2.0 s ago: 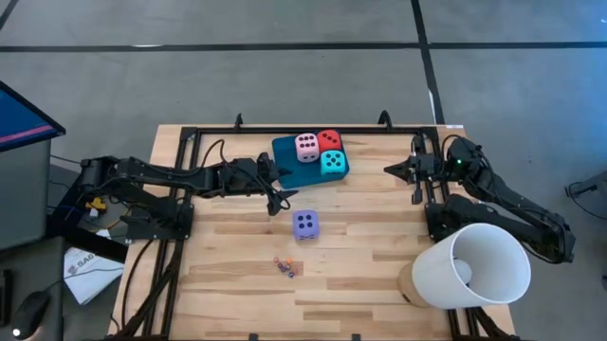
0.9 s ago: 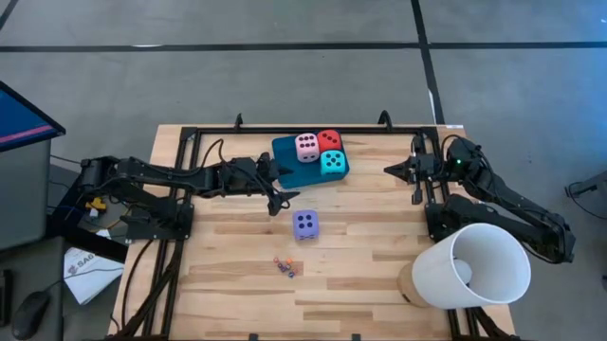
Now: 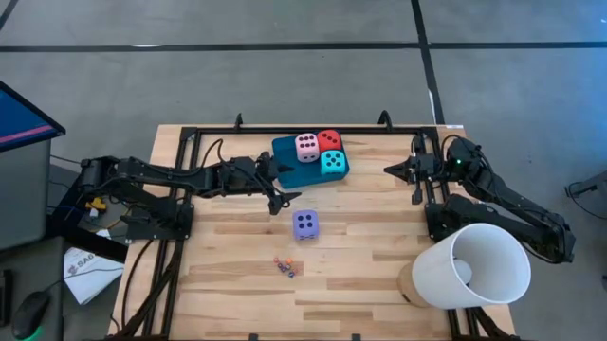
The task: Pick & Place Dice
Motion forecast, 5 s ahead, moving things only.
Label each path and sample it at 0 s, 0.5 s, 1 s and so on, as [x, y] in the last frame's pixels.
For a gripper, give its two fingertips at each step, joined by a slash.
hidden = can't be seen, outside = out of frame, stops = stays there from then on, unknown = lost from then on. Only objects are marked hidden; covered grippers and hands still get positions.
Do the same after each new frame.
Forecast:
robot's left gripper: [295, 170]/[301, 193] [295, 174]/[301, 197] [303, 191]/[309, 215] [306, 205]/[310, 228] [304, 208]/[309, 231] [304, 208]/[309, 231] [307, 212]/[312, 235] [307, 213]/[312, 236] [309, 212]/[315, 234] [309, 212]/[315, 234] [306, 216]/[312, 238]

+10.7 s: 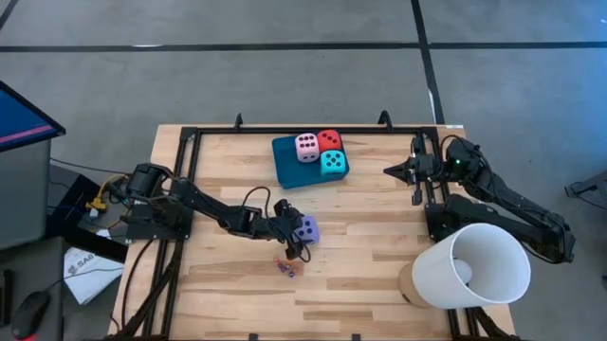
large purple die: [305, 230] [305, 230] [305, 230] [305, 230] [305, 219] [303, 187] [302, 158] [313, 145] [322, 137] stops
robot's left gripper: [304, 218]/[311, 241] [304, 219]/[312, 241] [304, 219]/[312, 241] [304, 219]/[311, 240] [306, 213]/[312, 236] [298, 170]/[309, 192] [293, 142]/[307, 160] [313, 137]/[327, 155] [312, 123]/[328, 137] [317, 123]/[333, 137] [318, 129]/[334, 142]

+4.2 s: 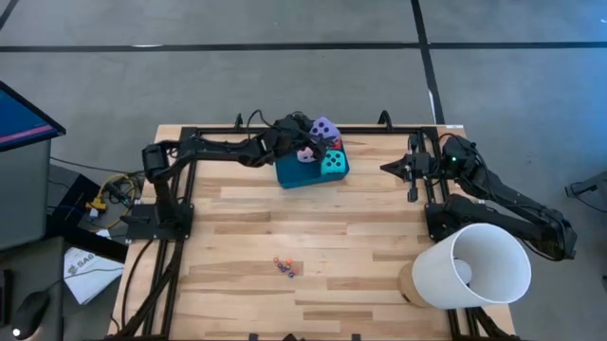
large purple die: [323, 134] [324, 136] [324, 137] [324, 137] [324, 137] [324, 137] [324, 137] [324, 138] [324, 140] [323, 144] [322, 148]
robot's right gripper: [381, 167]/[381, 167] [382, 164]/[382, 164] [381, 164]/[381, 164] [381, 164]/[381, 164] [381, 164]/[381, 164] [381, 164]/[381, 164] [369, 159]/[369, 159] [351, 142]/[351, 142] [334, 131]/[334, 131] [327, 135]/[327, 135] [329, 137]/[329, 137]

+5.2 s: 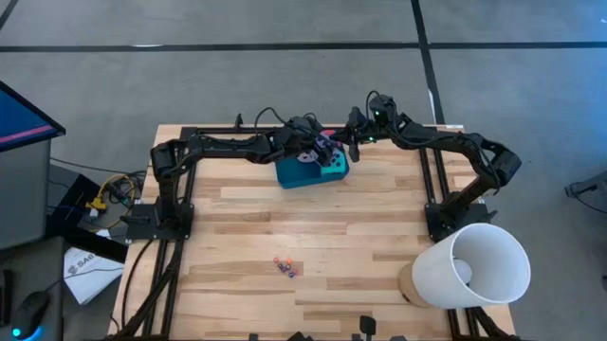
robot's left gripper: [321, 127]/[336, 143] [320, 125]/[336, 141] [315, 117]/[330, 135] [311, 120]/[325, 140] [313, 124]/[327, 144] [319, 134]/[331, 156] [318, 134]/[330, 157] [317, 145]/[328, 167] [292, 142]/[304, 164] [271, 146]/[282, 168] [269, 149]/[280, 170]
robot's right gripper: [329, 137]/[329, 137] [328, 131]/[328, 131] [340, 120]/[340, 120] [367, 120]/[367, 120] [389, 131]/[389, 131] [382, 145]/[382, 145] [380, 158]/[380, 158] [378, 168]/[378, 168] [376, 163]/[376, 163] [372, 158]/[372, 158] [373, 154]/[373, 154]

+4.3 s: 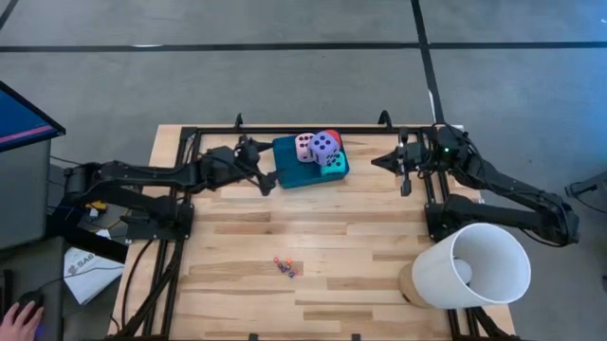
robot's left gripper: [276, 145]/[288, 167] [269, 149]/[280, 170] [269, 148]/[280, 170] [269, 148]/[280, 170] [270, 149]/[280, 170] [269, 149]/[280, 170] [269, 148]/[280, 170] [269, 148]/[280, 170] [272, 150]/[282, 171] [280, 168]/[291, 189] [277, 198]/[285, 218]

